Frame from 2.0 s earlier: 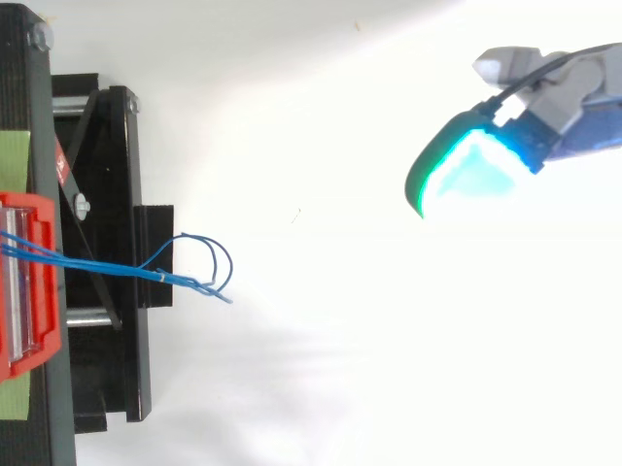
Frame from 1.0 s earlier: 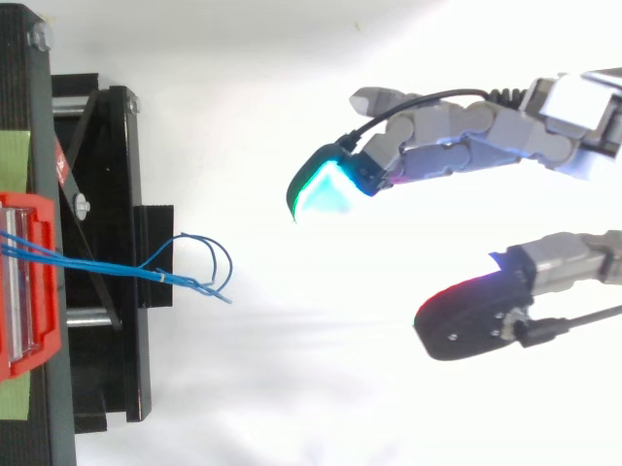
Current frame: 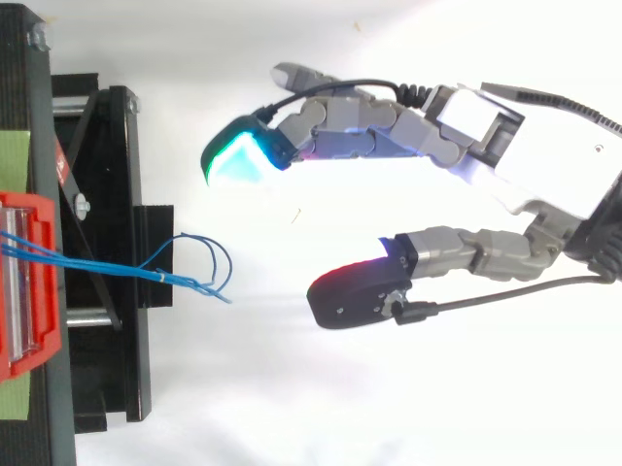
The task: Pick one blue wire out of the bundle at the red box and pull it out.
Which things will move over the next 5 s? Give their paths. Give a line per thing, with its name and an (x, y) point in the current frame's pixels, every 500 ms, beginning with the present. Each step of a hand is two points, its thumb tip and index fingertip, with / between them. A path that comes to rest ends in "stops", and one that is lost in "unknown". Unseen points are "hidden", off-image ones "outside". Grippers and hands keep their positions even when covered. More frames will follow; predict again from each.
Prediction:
five-fingered robot hand: (310, 282)/(222, 192) (270, 266)/(202, 184) (216, 274)/(165, 208) (186, 290)/(146, 239) (185, 307)/(153, 258) (172, 332)/(141, 278) (162, 330)/(136, 283) (153, 327)/(130, 287) (151, 313)/(129, 287) (151, 299)/(127, 276) (151, 305)/(128, 274)

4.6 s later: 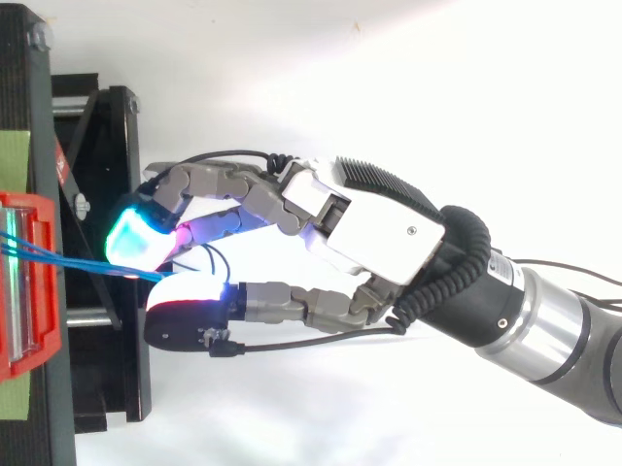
blue wire: (134, 271) (134, 271) (134, 271) (134, 271) (134, 271) (134, 272) (134, 273) (133, 284) (135, 295) (142, 304) (146, 319)
bundle of blue wires: (129, 273) (129, 273) (129, 273) (129, 273) (129, 273) (129, 274) (129, 275) (128, 286) (130, 297) (137, 306) (140, 321)
five-fingered robot hand: (151, 296)/(126, 273) (152, 307)/(129, 275) (153, 318)/(131, 277) (154, 329)/(133, 279) (152, 315)/(130, 283) (149, 298)/(131, 284) (148, 292)/(129, 288) (148, 304)/(128, 302) (150, 317)/(131, 315) (154, 323)/(133, 326) (156, 337)/(131, 344)

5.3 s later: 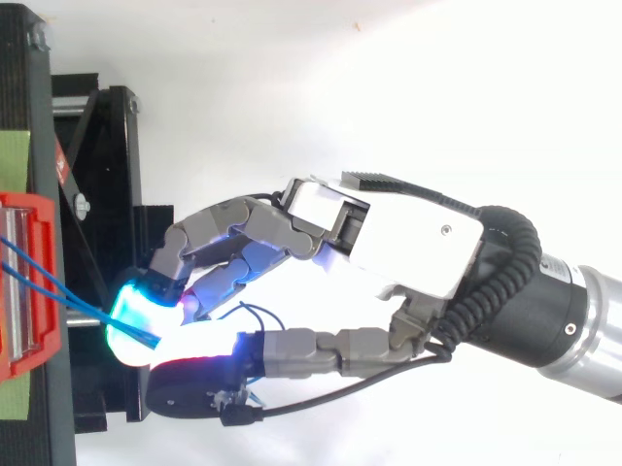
blue wire: (144, 332) (138, 345) (136, 350) (137, 347) (140, 342) (141, 344) (150, 330) (153, 335) (155, 331) (157, 330) (157, 321)
bundle of blue wires: (138, 336) (132, 347) (130, 351) (131, 348) (134, 343) (135, 345) (141, 332) (144, 340) (145, 338) (147, 337) (148, 328)
five-fingered robot hand: (155, 354)/(127, 360) (157, 369)/(129, 375) (158, 382)/(136, 386) (160, 378)/(141, 383) (160, 367)/(139, 372) (160, 386)/(138, 379) (160, 349)/(137, 358) (161, 358)/(133, 364) (159, 351)/(131, 364) (159, 355)/(132, 365) (156, 343)/(132, 358)

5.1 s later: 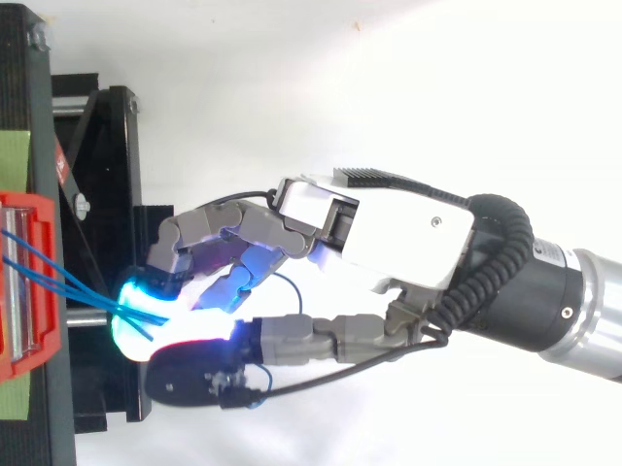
blue wire: (157, 318) (155, 349) (163, 329) (171, 308) (179, 295) (181, 282) (185, 255) (185, 252) (185, 248) (185, 251) (189, 253)
bundle of blue wires: (148, 325) (145, 353) (150, 335) (155, 317) (160, 306) (162, 293) (163, 276) (163, 276) (163, 273) (165, 276) (169, 277)
five-fingered robot hand: (155, 340)/(132, 356) (167, 393)/(148, 389) (179, 372)/(162, 372) (191, 352)/(177, 355) (196, 348)/(185, 348) (202, 337)/(189, 332) (206, 300)/(193, 293) (208, 287)/(194, 283) (201, 276)/(186, 279) (196, 273)/(179, 279) (189, 276)/(173, 282)

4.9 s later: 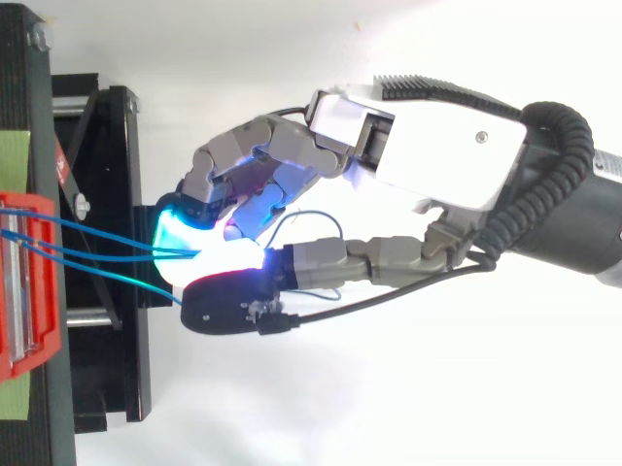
five-fingered robot hand: (189, 276)/(173, 282) (192, 279)/(172, 282) (188, 273)/(176, 280) (190, 273)/(179, 281) (192, 279)/(178, 283) (190, 279)/(179, 283) (189, 278)/(181, 283) (186, 282)/(181, 283) (184, 285)/(181, 283) (192, 293)/(182, 289) (187, 286)/(182, 285)

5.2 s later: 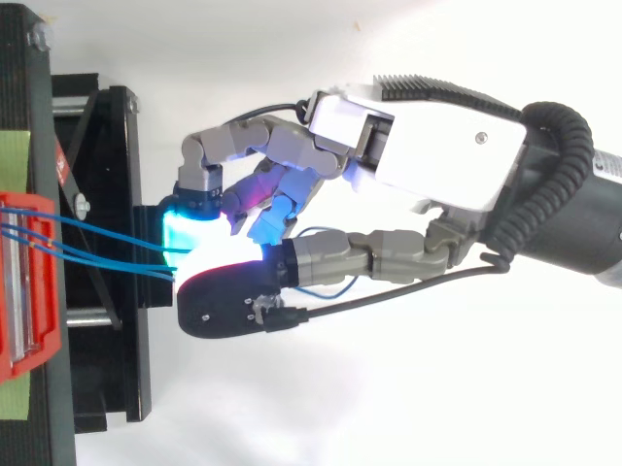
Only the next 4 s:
blue wire: (192, 251) (196, 260) (196, 265) (190, 267) (183, 268) (178, 271) stops
bundle of blue wires: (177, 274) (177, 282) (177, 286) (168, 287) (156, 288) (149, 285) stops
five-fingered robot hand: (181, 275)/(183, 280) (188, 284)/(177, 284) (193, 292)/(172, 284) (197, 306)/(170, 285) (201, 321)/(168, 286) (194, 313)/(173, 290) (191, 304)/(176, 294) (189, 300)/(178, 296) (185, 297)/(179, 297)

